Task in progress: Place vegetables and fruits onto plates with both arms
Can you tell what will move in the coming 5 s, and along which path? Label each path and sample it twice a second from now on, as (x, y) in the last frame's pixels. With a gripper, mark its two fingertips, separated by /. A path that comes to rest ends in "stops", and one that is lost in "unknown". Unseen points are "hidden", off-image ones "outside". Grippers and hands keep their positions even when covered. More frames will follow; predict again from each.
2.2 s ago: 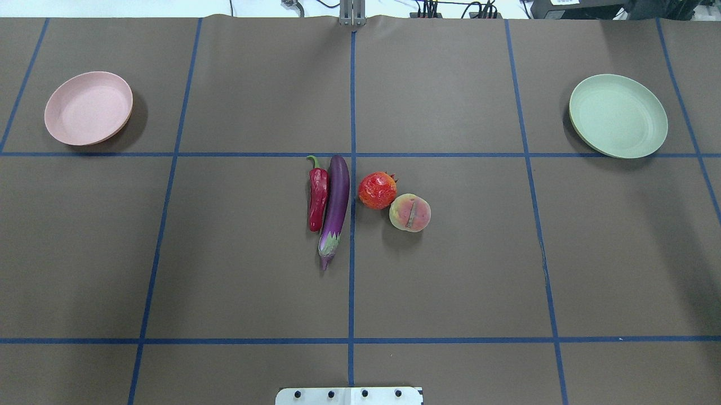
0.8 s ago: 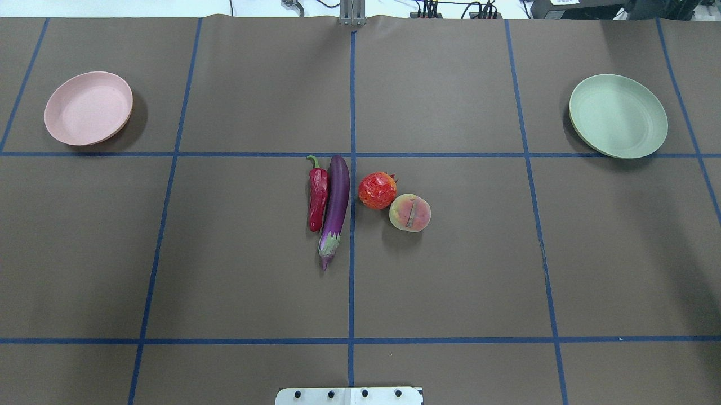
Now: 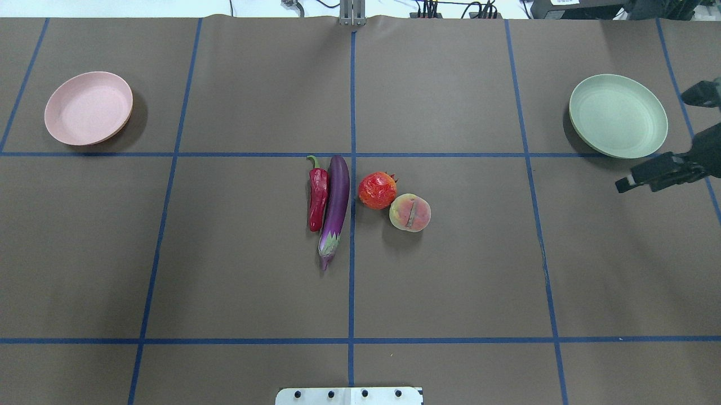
peach: (410, 213) (410, 213) (410, 213) (410, 213) (410, 213) (410, 212) (413, 206) (440, 177) (517, 129) (585, 117) (620, 115)
robot's left gripper: outside outside (56, 193)/(94, 186) (114, 203)/(155, 193) (134, 207)/(176, 197) (137, 209)/(179, 198) (176, 214)/(217, 203) (241, 218)/(282, 208) (283, 201)/(323, 195) (297, 200)/(329, 197) (302, 201)/(327, 199)
robot's right gripper: (618, 189)/(649, 187) (509, 190)/(546, 194) (429, 217)/(469, 219) (402, 223)/(442, 225) (395, 220)/(434, 222) (391, 216)/(430, 218) (393, 211)/(429, 214) (417, 174)/(453, 181) (498, 126)/(533, 137) (582, 113)/(618, 119) (602, 117)/(637, 121)

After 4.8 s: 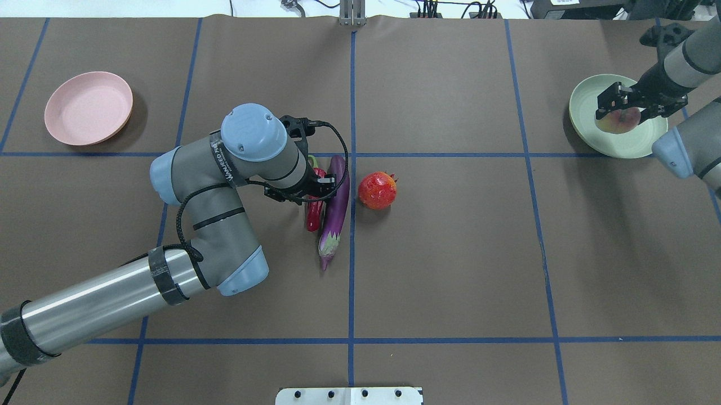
red chili pepper: (315, 196) (315, 193) (317, 183) (264, 164) (184, 141) (103, 117) (81, 108) (87, 106) stops
peach: (617, 116) (627, 117) (639, 125) (644, 125) (644, 122) (644, 118) stops
robot's left gripper: (300, 201)/(328, 198) (306, 201)/(326, 199) (315, 193)/(327, 192) (278, 170)/(290, 168) (170, 135)/(182, 131) (83, 111)/(95, 107) (69, 108)/(87, 102) (66, 98)/(107, 84) (73, 93)/(113, 79) stops
robot's right gripper: (599, 117)/(634, 121) (607, 116)/(643, 121) (620, 125)/(656, 128) (628, 130)/(668, 132) (597, 117)/(635, 122) (522, 136)/(560, 144) (442, 159)/(481, 174) (390, 178)/(425, 202) (379, 181)/(408, 211) (373, 178)/(400, 209) (372, 175)/(398, 207)

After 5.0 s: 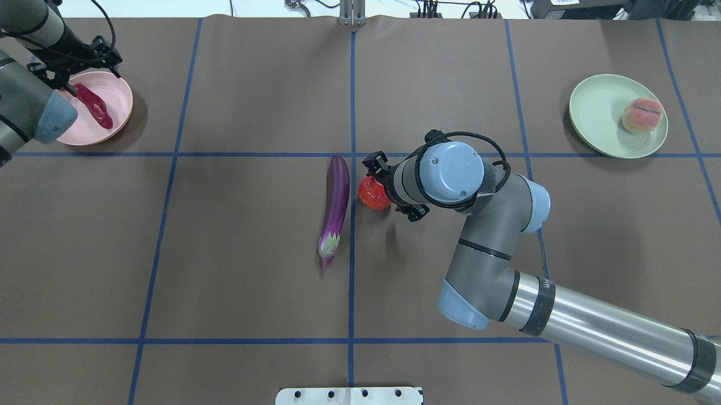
red pomegranate: (377, 190) (377, 190) (377, 190) (392, 177) (441, 135) (513, 110) (588, 101) (604, 107) (621, 114) (613, 106) (606, 98)
robot's left gripper: (77, 92)/(117, 76) (80, 92)/(120, 75) (129, 104)/(167, 82) (215, 154)/(253, 132) (273, 184)/(308, 169) (308, 202)/(348, 193) (323, 200)/(364, 197) (330, 196)/(370, 197) (324, 193)/(362, 198) (322, 197)/(359, 204) (327, 201)/(354, 207)
robot's right gripper: (372, 175)/(398, 207) (369, 176)/(395, 207) (369, 179)/(392, 206) (372, 168)/(393, 193) (422, 118)/(446, 143) (500, 97)/(528, 116) (572, 94)/(604, 104) (601, 103)/(634, 110) (606, 108)/(639, 115) (611, 114)/(646, 122) (603, 98)/(643, 108)

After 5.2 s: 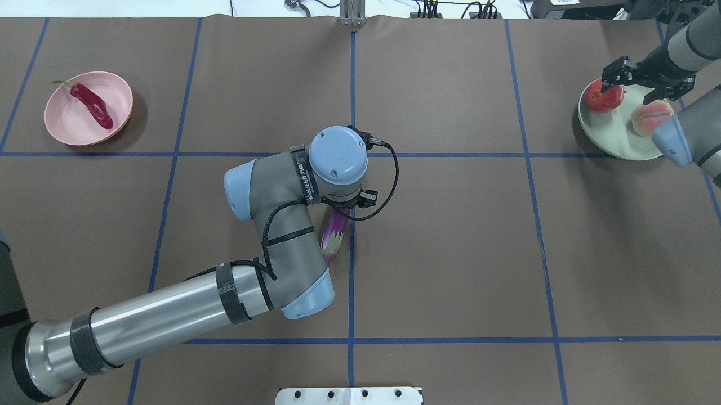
purple eggplant: (337, 209) (267, 184) (190, 157) (98, 127) (80, 126) stops
robot's left gripper: (333, 200)/(352, 203) (291, 171)/(309, 173) (182, 155)/(199, 151) (96, 133)/(112, 125) (76, 133)/(90, 125) (58, 129)/(86, 111) (53, 108)/(88, 83) (30, 111)/(72, 92) outside outside outside
robot's right gripper: (604, 90)/(643, 101) (602, 79)/(642, 90) (608, 93)/(648, 105) (610, 94)/(650, 108) (609, 91)/(648, 107) (606, 92)/(645, 107) (605, 91)/(645, 107) (632, 91)/(674, 101) (715, 101)/outside outside outside

